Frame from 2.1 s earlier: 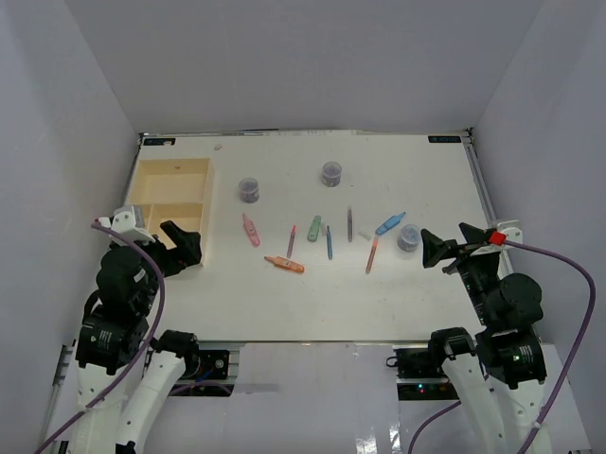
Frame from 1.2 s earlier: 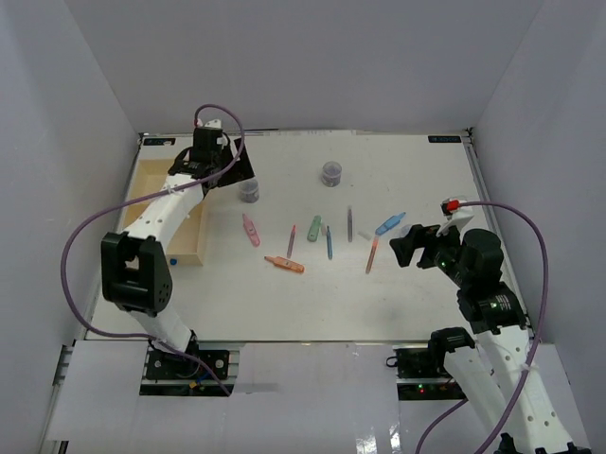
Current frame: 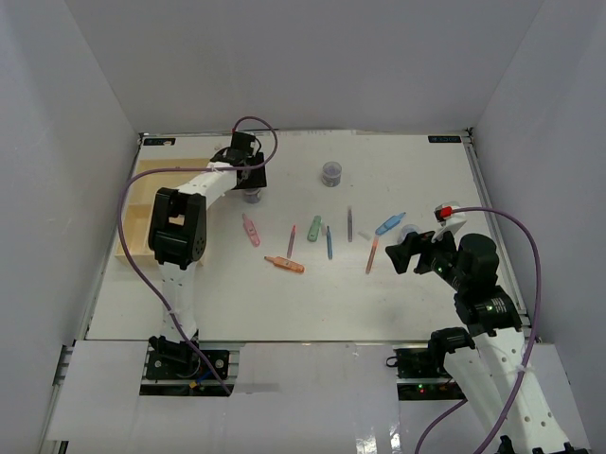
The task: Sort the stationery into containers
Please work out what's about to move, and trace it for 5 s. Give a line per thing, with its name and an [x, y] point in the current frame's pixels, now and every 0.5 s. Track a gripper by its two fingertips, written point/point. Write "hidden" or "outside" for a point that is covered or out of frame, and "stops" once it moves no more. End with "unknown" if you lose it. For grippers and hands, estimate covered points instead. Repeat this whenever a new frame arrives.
clear jar of paper clips: [252, 192] [225, 166] [174, 166] [164, 184] [161, 188] hidden [159, 186] stops
robot's left gripper: [242, 186]/[260, 185] [211, 160]/[231, 156] [153, 167]/[171, 156] [147, 186]/[161, 174] [146, 191]/[166, 173] [215, 144]/[244, 139] [304, 166]/[327, 177] [314, 164]/[336, 175] [318, 164]/[339, 175] [321, 160]/[340, 171] [323, 163]/[340, 172]
robot's right gripper: [387, 247]/[413, 240] [384, 249]/[410, 240] [383, 251]/[409, 241] [382, 253]/[407, 243] [381, 255]/[405, 244] [381, 254]/[405, 243] [380, 257]/[404, 245] [378, 259]/[401, 247] stops

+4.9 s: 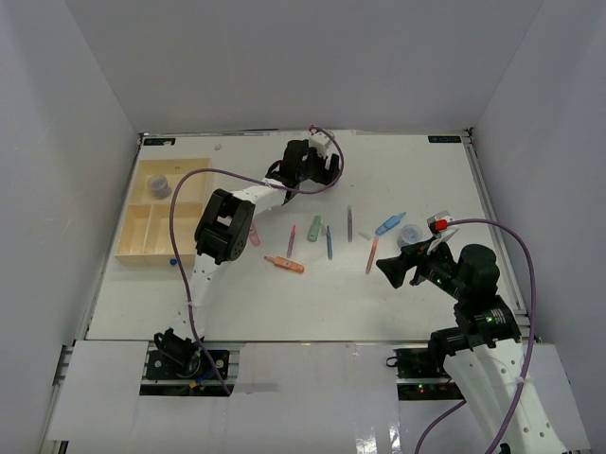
clear jar of paper clips: [330, 174] [327, 176] hidden hidden [175, 187] stops
robot's left gripper: [322, 163]/[341, 173] [319, 167]/[334, 175] [236, 143]/[256, 142] [164, 170]/[182, 159] [162, 186]/[179, 175] [156, 184]/[178, 170] [155, 176]/[179, 161] [191, 189]/[218, 179] [212, 220]/[240, 216] stops
robot's right gripper: [377, 260]/[400, 248] [377, 261]/[400, 248] [376, 262]/[398, 249] [376, 263]/[398, 249] [376, 263]/[398, 249] [375, 263]/[397, 250] [383, 250]/[409, 244] [397, 240]/[425, 247] [397, 234]/[426, 241] [399, 232]/[420, 236] [339, 220]/[357, 211]

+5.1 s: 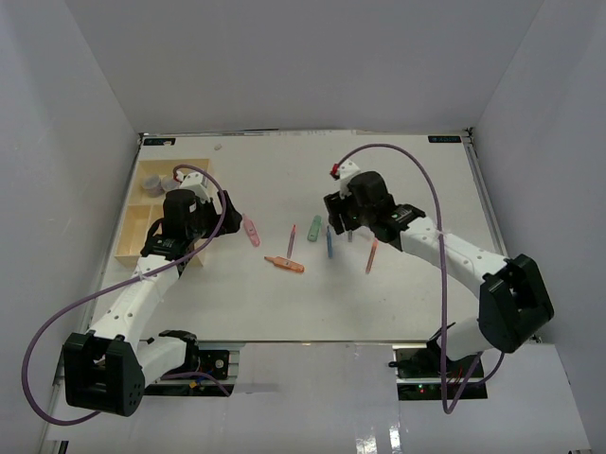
clear jar of bluish clips: hidden hidden hidden [274, 283] [274, 283] [274, 283] [273, 280] [271, 256] [207, 177] [189, 181] [190, 185]
robot's left gripper: [212, 220]/[240, 216] [199, 224]/[228, 217] [200, 225]/[230, 219] [228, 234]/[256, 232] [256, 266]/[286, 268] [257, 277]/[287, 280] [261, 276]/[285, 279] [260, 254]/[283, 255] [190, 172]/[211, 164] [176, 179]/[194, 170] [176, 184]/[200, 172]
robot's right gripper: [331, 220]/[349, 210] [270, 277]/[279, 260] [264, 292]/[276, 265] [309, 264]/[330, 240] [357, 255]/[387, 243] [360, 256]/[389, 246] [361, 260]/[390, 249] [359, 260]/[388, 249] [355, 263]/[382, 251] [353, 269]/[380, 255] [353, 269]/[380, 256]

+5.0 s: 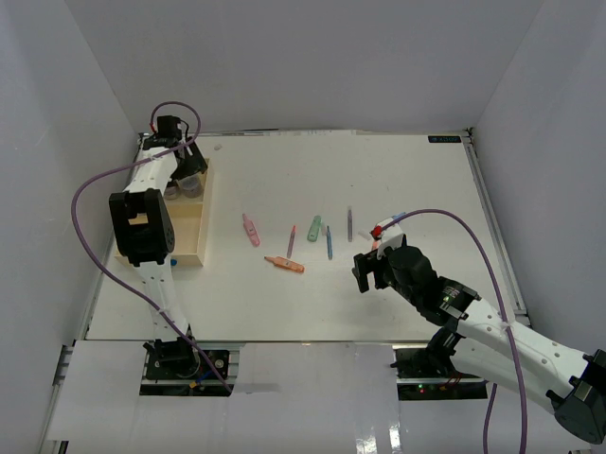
robot's left gripper: [176, 184]/[200, 173] [210, 178]/[239, 170] [272, 226]/[301, 227] [297, 235]/[318, 238] [303, 237]/[321, 240] [306, 234]/[316, 236] [301, 223]/[309, 225] [187, 201]/[197, 198] [139, 224]/[148, 220] [125, 234]/[136, 232] [121, 238]/[141, 236]
robot's right gripper: [353, 269]/[380, 256] [355, 268]/[382, 255] [359, 266]/[387, 256] [361, 267]/[390, 258] [362, 267]/[391, 258] [363, 268]/[392, 259] [364, 268]/[393, 260] [360, 273]/[387, 262] [356, 276]/[382, 263] stops

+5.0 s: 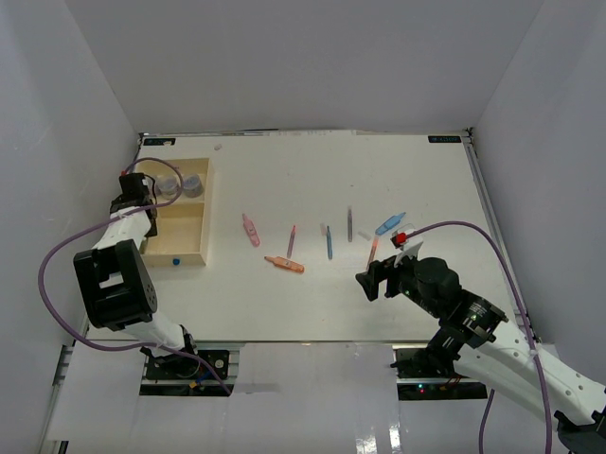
orange highlighter: [285, 264] [285, 264] [285, 264] [285, 264] [285, 264] [285, 264] [286, 265] [288, 267] [288, 255] [286, 232] [284, 211]
robot's left gripper: [121, 238]/[141, 236] [115, 224]/[141, 219] [134, 199]/[167, 186] [187, 230]/[215, 222] [200, 237]/[226, 229] [201, 236]/[226, 229] [203, 237]/[228, 230] [206, 237]/[230, 231] [215, 240]/[237, 233] [237, 250]/[254, 242] [258, 252]/[275, 242]
robot's right gripper: [356, 275]/[382, 262] [354, 278]/[379, 264] [323, 284]/[344, 263] [300, 277]/[314, 254] [294, 278]/[303, 259] [294, 274]/[300, 261] [296, 276]/[300, 268] [301, 279]/[303, 273] [302, 267]/[305, 261] [301, 247]/[305, 241] [294, 225]/[298, 220]

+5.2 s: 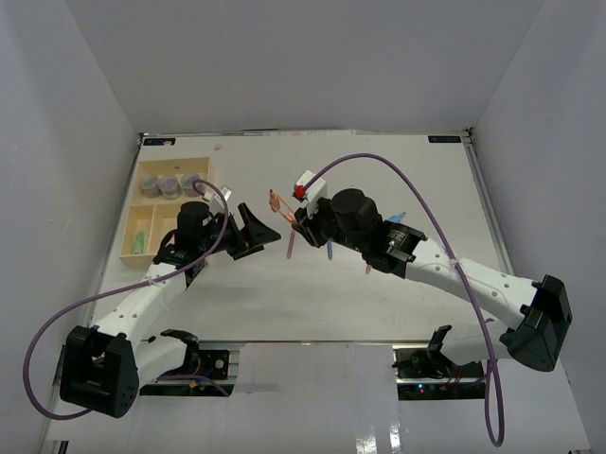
orange highlighter: [282, 208] [283, 208] [282, 210] [283, 210] [283, 211] [286, 213] [294, 213] [297, 218] [292, 217] [288, 216] [286, 215]
robot's left gripper: [263, 246]/[279, 236] [269, 231]/[283, 218] [266, 226]/[280, 212] [263, 222]/[278, 209] [262, 216]/[277, 203] [262, 215]/[277, 202] [254, 211]/[273, 202] [253, 174]/[275, 175] [269, 194]/[282, 194] [268, 200]/[280, 200] [271, 203]/[280, 204]

